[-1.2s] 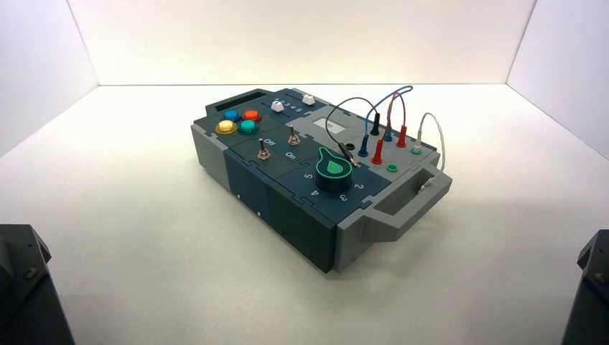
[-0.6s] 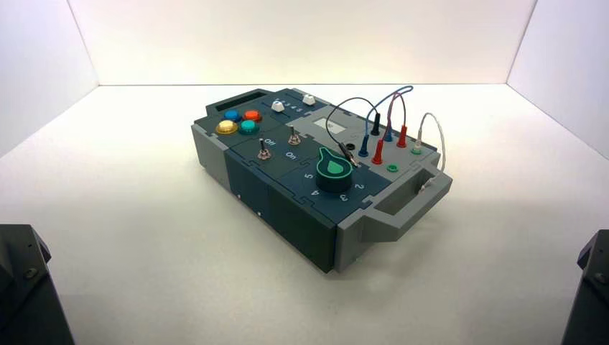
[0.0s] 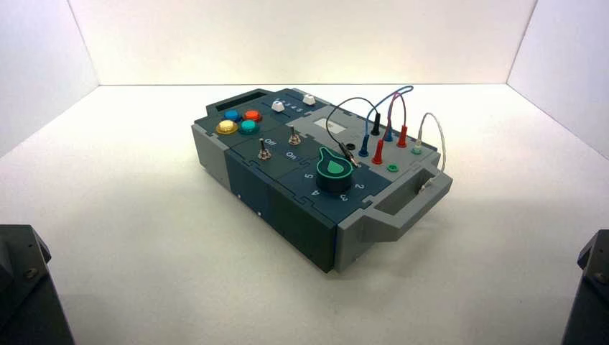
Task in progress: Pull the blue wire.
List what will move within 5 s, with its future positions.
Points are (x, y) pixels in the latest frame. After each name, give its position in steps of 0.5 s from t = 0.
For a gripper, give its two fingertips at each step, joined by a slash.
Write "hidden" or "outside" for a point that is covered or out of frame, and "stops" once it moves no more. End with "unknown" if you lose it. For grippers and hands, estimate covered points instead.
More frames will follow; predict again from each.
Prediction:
blue wire: (383, 116) (383, 116) (383, 116) (383, 116) (383, 116) (383, 116) (383, 117) (383, 117) (386, 109) (388, 98) (384, 102)
robot's left gripper: outside (293, 62)/(341, 75) (338, 99)/(378, 121) (341, 107)/(389, 139) (351, 117)/(398, 151) (356, 123)/(401, 157) (374, 136)/(387, 145) (377, 138)/(380, 141) (379, 128)/(381, 130) (382, 106)/(385, 108) (359, 79)/(362, 80)

